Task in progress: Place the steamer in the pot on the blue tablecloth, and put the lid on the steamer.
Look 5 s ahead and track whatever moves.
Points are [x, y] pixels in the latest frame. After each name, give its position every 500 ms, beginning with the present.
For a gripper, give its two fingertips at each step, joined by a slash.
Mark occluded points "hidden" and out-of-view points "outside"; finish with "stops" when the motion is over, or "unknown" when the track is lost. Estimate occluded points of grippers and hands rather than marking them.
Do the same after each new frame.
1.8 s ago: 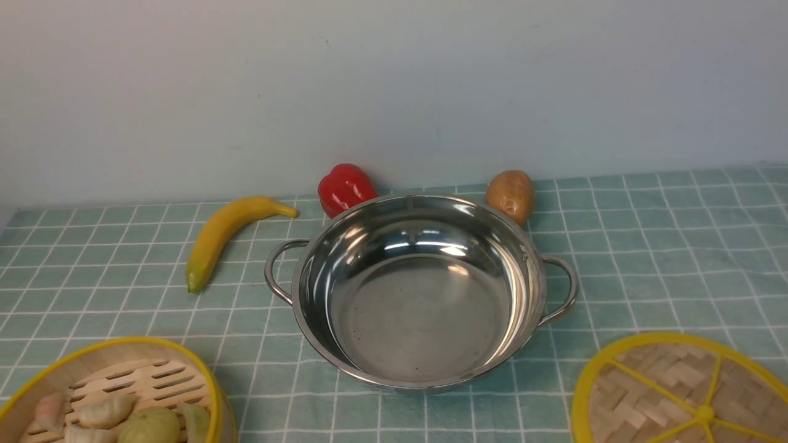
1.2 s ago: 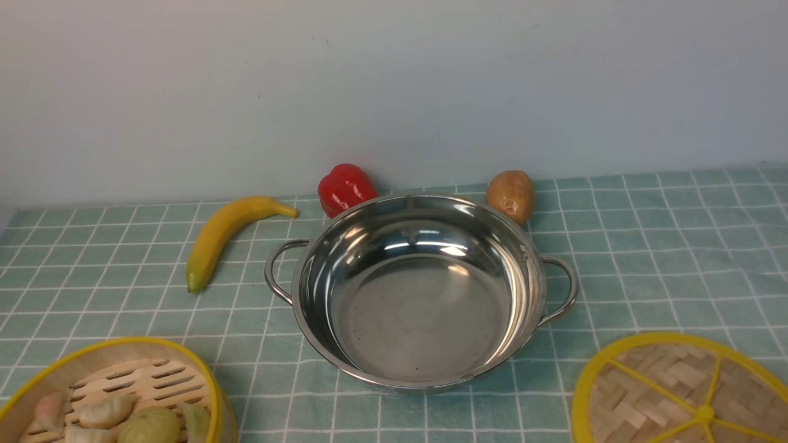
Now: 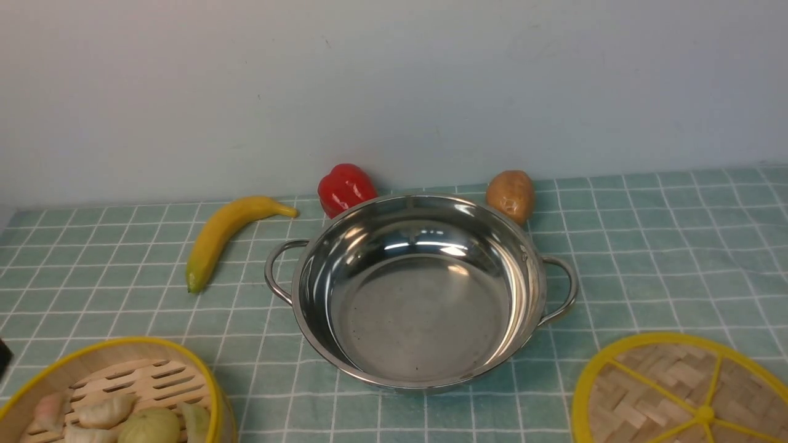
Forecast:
yellow-rimmed bamboo steamer with dumplings: [108, 426] [108, 426] [108, 426] [108, 426] [108, 426] [108, 426] [108, 426] [102, 417] [87, 344] [193, 283] [330, 224]
robot's left gripper: outside outside outside outside outside outside outside outside [110, 392]/[115, 398] [225, 333]/[229, 340] [333, 299]/[334, 307]

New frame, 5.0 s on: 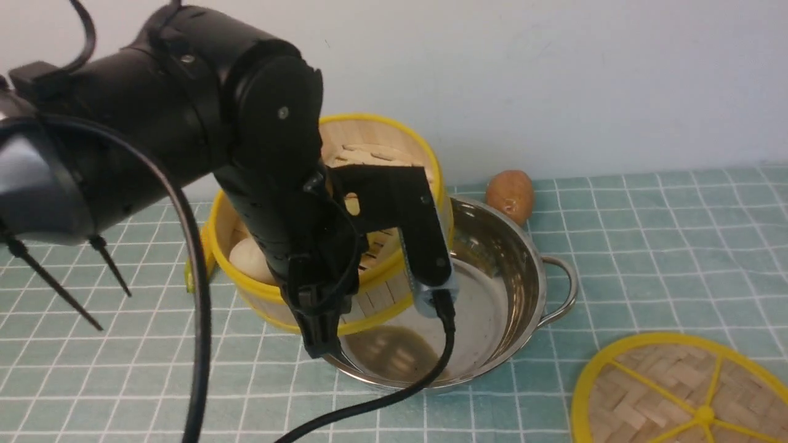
yellow-rimmed bamboo steamer with dumplings: [330, 224] [394, 245] [414, 267] [416, 285] [416, 294] stops
robot's left gripper: [333, 299]/[334, 307] [392, 319]/[392, 327] [403, 339]/[402, 346] [409, 351]/[409, 358] [405, 333]/[403, 372] [355, 171]/[369, 229] outside [117, 10]/[119, 10] [49, 290]/[55, 290] outside outside

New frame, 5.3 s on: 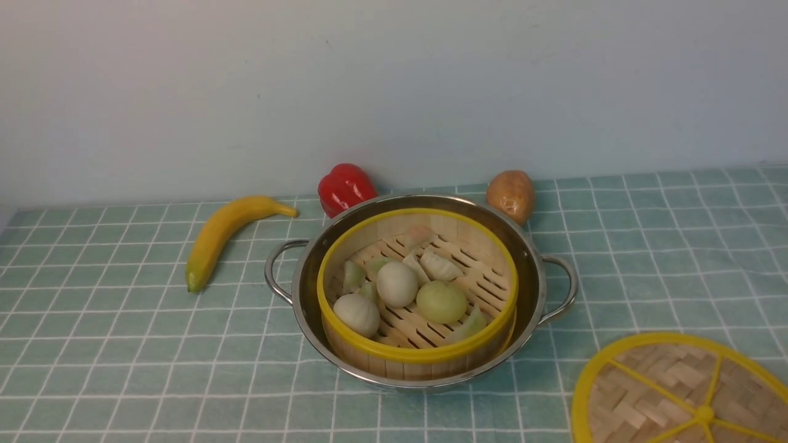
yellow-rimmed woven bamboo lid: [699, 421] [699, 421] [699, 421] [699, 421] [699, 421] [699, 421] [699, 421] [699, 421] [699, 421] [699, 421] [711, 370]
robot's right gripper: outside outside outside outside outside outside [737, 367]/[761, 356] [705, 409]/[731, 400] [697, 424]/[725, 407] [698, 439]/[720, 426] [736, 417]/[751, 407]

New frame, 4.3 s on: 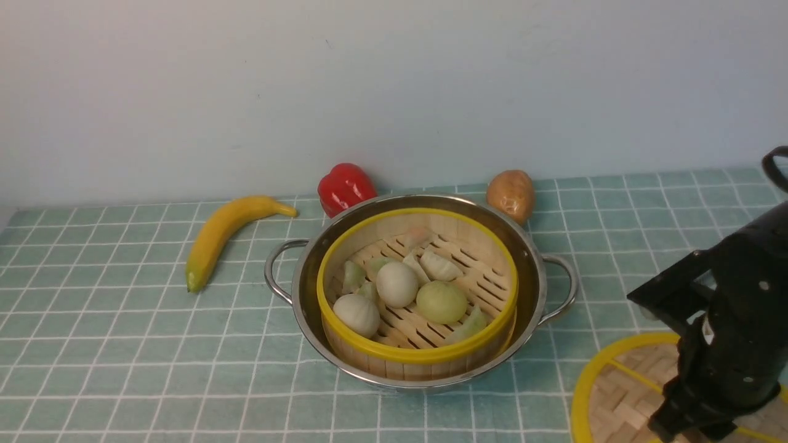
yellow-rimmed woven bamboo lid: [699, 421] [699, 421] [729, 293] [490, 182] [440, 227] [429, 257] [416, 264] [409, 260] [405, 221] [402, 172] [419, 222]
robot's right gripper: [694, 441]/[721, 424] [703, 435]/[718, 426] [756, 294]/[775, 285] [515, 172]/[527, 163] [449, 212]/[457, 201] [440, 239]/[448, 228] [423, 242]/[431, 231] [416, 241]/[423, 230] [420, 239]/[427, 228] [420, 147]/[431, 137] [431, 211]/[442, 202]

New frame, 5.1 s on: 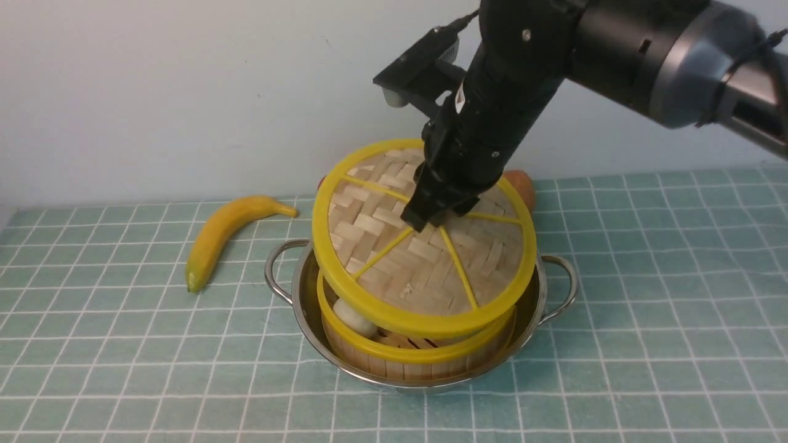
yellow-rimmed woven bamboo lid: [424, 237] [430, 262] [418, 258] [411, 254] [414, 260] [416, 267] [417, 272] stops
robot's right gripper: [434, 217]/[445, 208] [435, 242]/[444, 232] [422, 241]/[431, 230] [423, 234]/[431, 224] [435, 223]/[445, 213] [427, 251]/[435, 240] [419, 246]/[427, 236] [414, 248]/[422, 237] [412, 255]/[420, 245] [416, 213]/[443, 178] [471, 1]/[471, 1]

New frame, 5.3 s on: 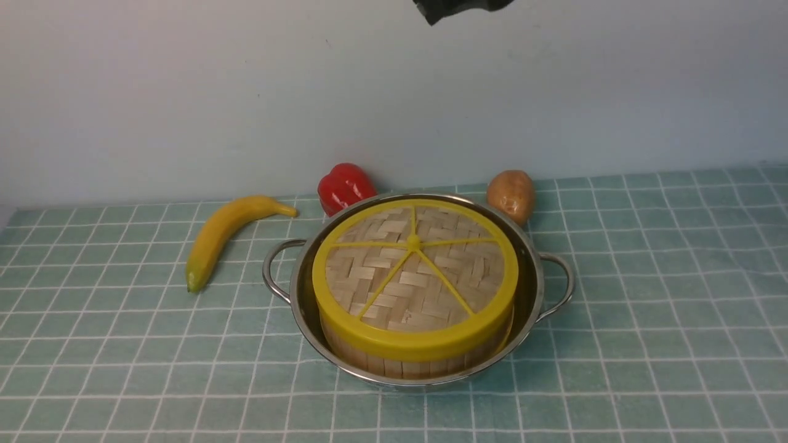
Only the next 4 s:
robot's right gripper: [451, 5]/[451, 5] [556, 144]/[561, 141] outside outside outside outside stops

